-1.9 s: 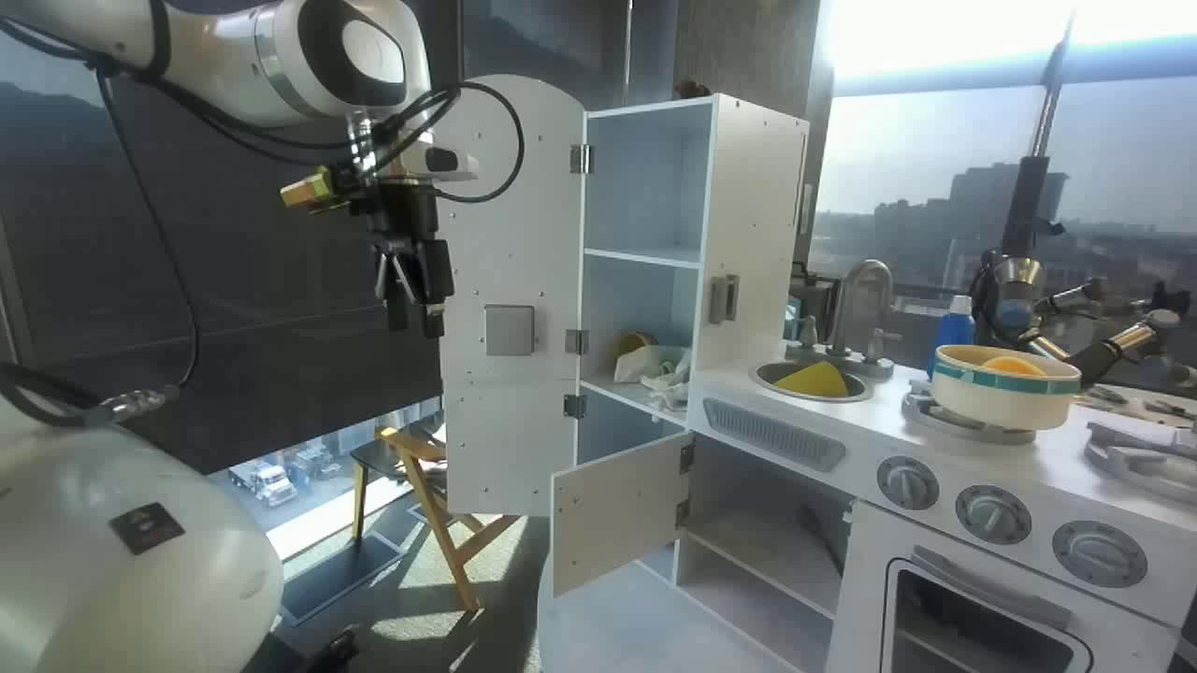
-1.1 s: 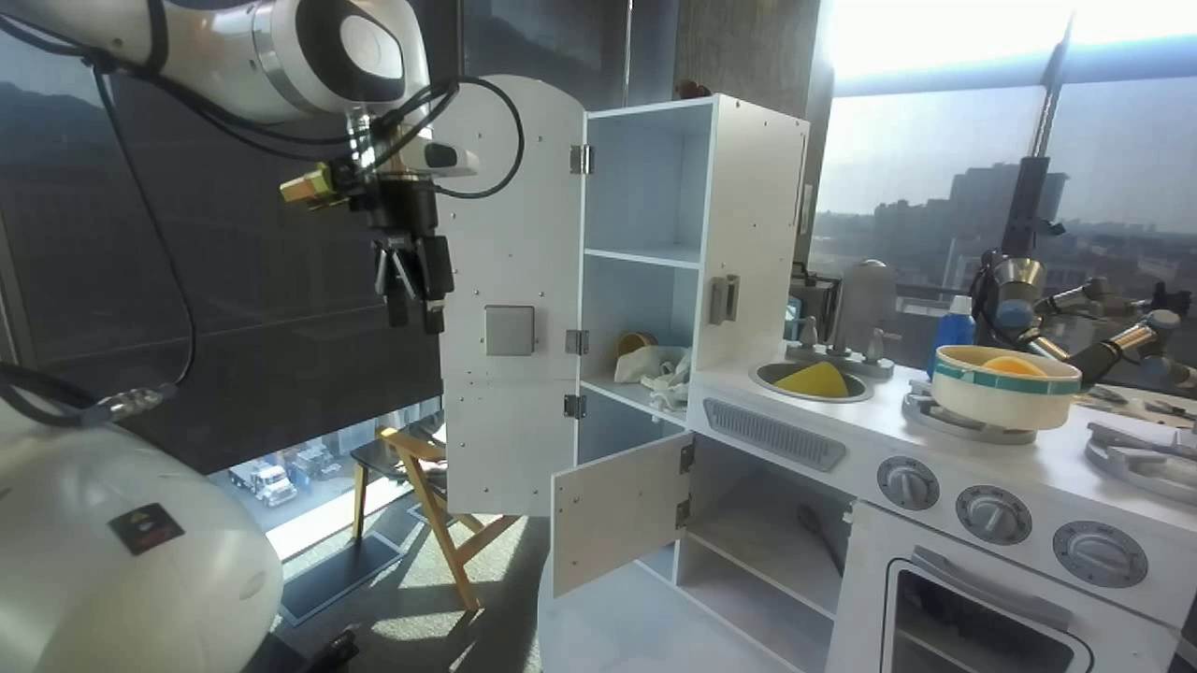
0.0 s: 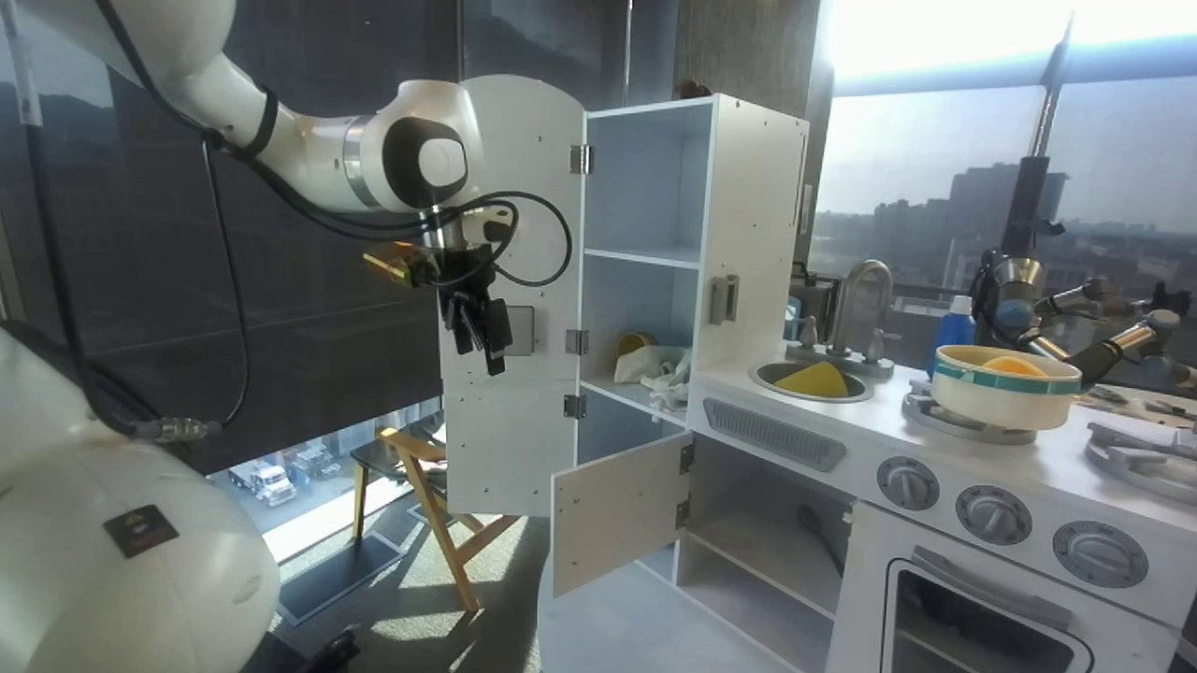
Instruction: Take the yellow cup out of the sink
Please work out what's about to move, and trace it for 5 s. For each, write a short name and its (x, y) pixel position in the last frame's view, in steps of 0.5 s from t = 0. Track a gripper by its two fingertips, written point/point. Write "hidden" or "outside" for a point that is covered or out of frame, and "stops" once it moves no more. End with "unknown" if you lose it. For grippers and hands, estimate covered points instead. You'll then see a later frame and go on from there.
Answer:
gripper: (498, 372)/(468, 353) (525, 349)/(502, 327) (529, 349)/(507, 325) (586, 355)/(565, 334) (731, 337)/(702, 323) (797, 376)/(752, 360) (824, 376)/(770, 361) (828, 368)/(774, 355) (858, 332)/(801, 328) (858, 353)/(804, 337) (851, 372)/(802, 350)

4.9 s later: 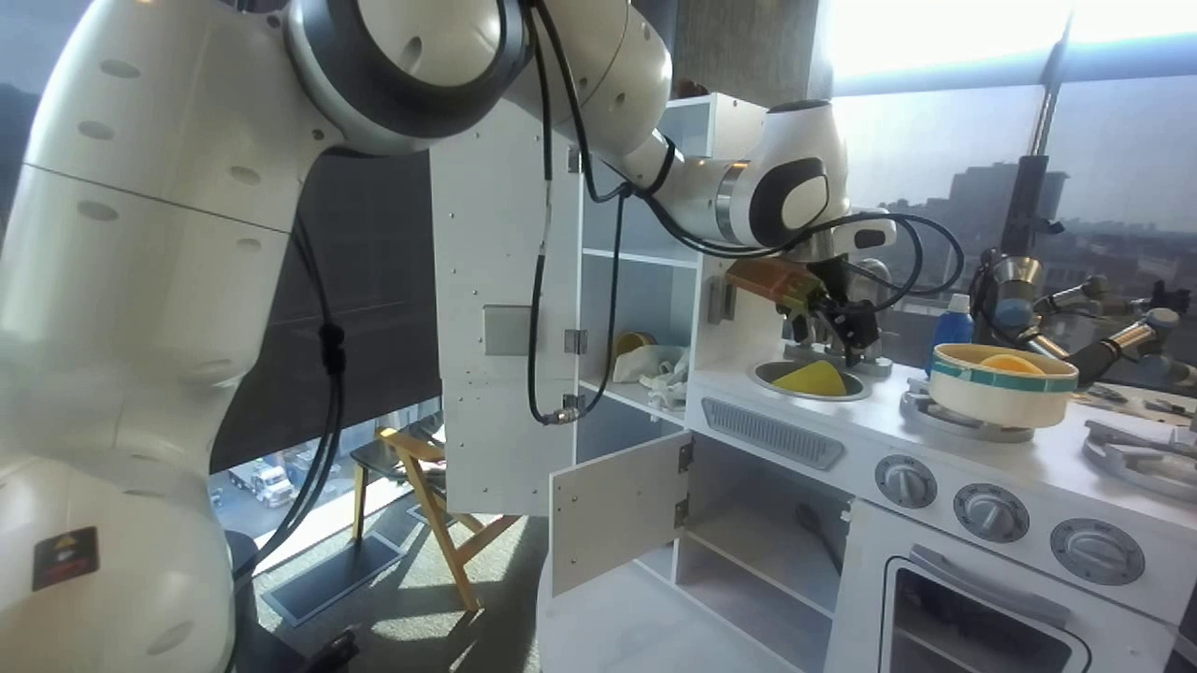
yellow cup: (812, 385) (812, 385) (812, 385) (817, 359) (822, 333) (828, 295) (855, 247) (890, 239) (904, 247) (914, 256) (925, 265)
gripper: (852, 363)/(802, 342) (836, 392)/(790, 369) (828, 409)/(783, 385) (828, 404)/(792, 385) (841, 363)/(807, 345) (837, 308)/(808, 291) (863, 253)/(844, 230) (891, 263)/(885, 227) (904, 280)/(908, 235) (902, 300)/(915, 253) (897, 314)/(916, 268)

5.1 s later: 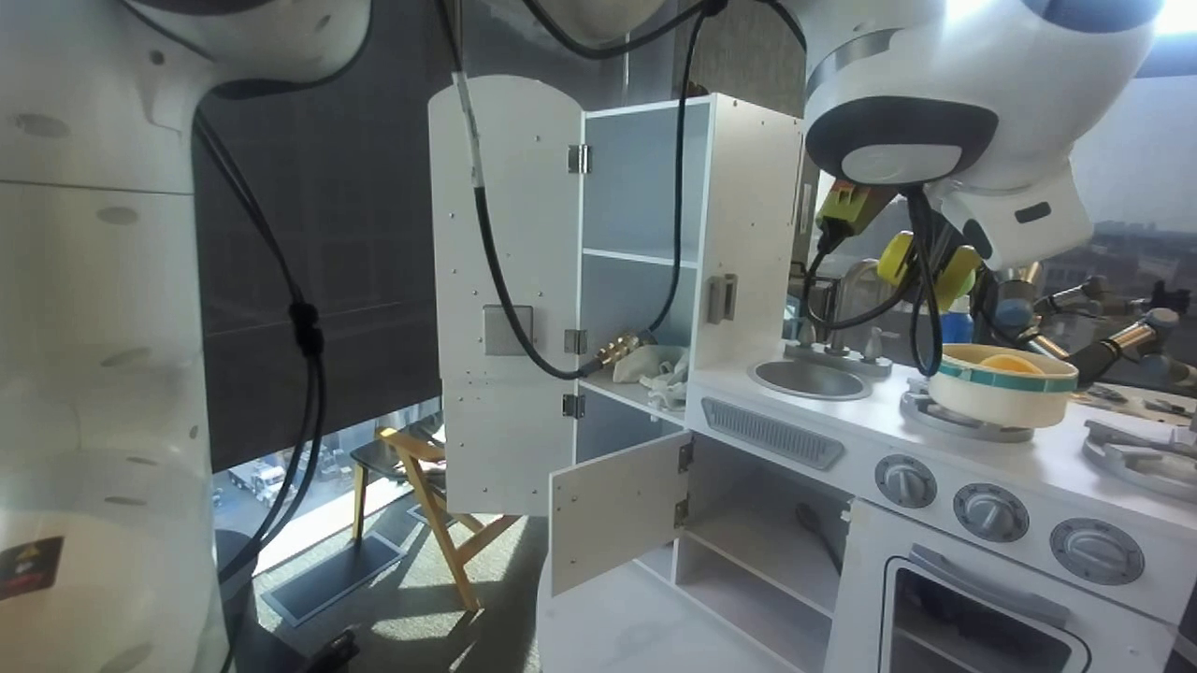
yellow cup: (928, 267) (935, 270) (942, 274) hidden hidden (972, 295) (977, 297) (926, 178) (849, 178) (840, 233) (823, 300)
gripper: (908, 297)/(930, 248) (926, 274)/(960, 221) (911, 286)/(950, 237) (912, 277)/(956, 230) (912, 273)/(960, 228) (922, 305)/(964, 259) (963, 339)/(986, 286) (924, 201)/(916, 152) (837, 182)/(811, 157) (856, 246)/(822, 232) (833, 318)/(801, 306)

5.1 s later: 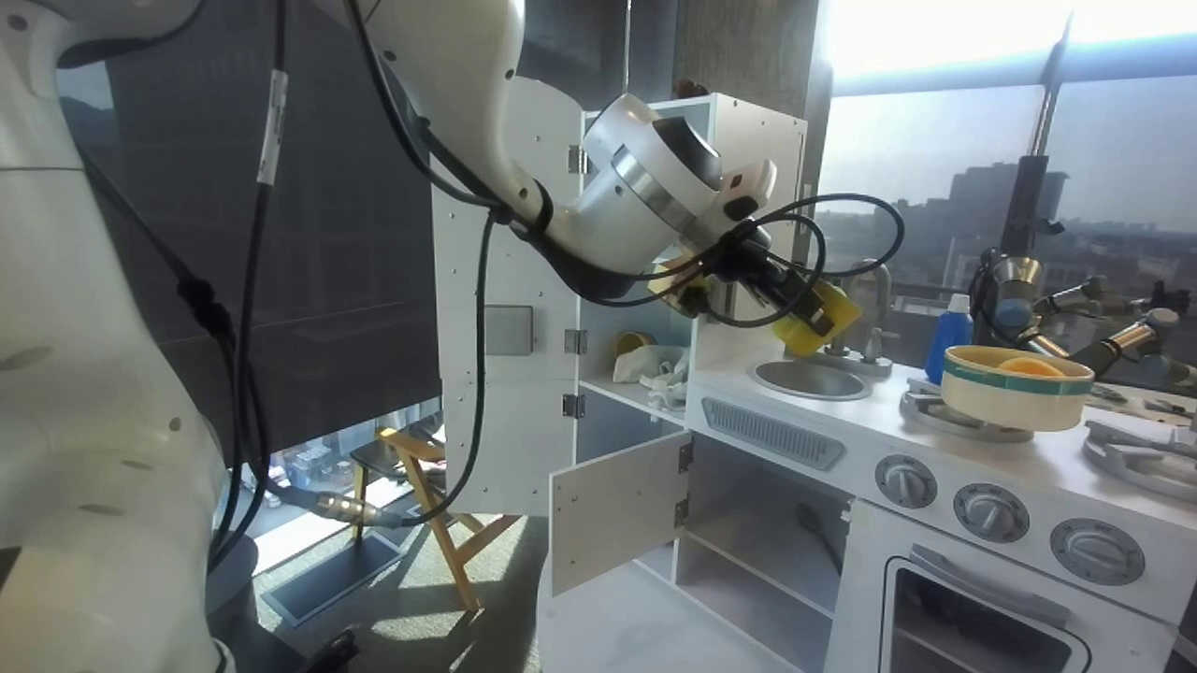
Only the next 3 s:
yellow cup: (816, 318) (825, 343) (834, 368) (819, 369) (804, 370) stops
gripper: (824, 329)/(794, 316) (826, 354)/(798, 342) (839, 377)/(813, 363) (826, 371)/(796, 355) (831, 345)/(802, 328) (817, 315)/(786, 295) (789, 314)/(758, 286)

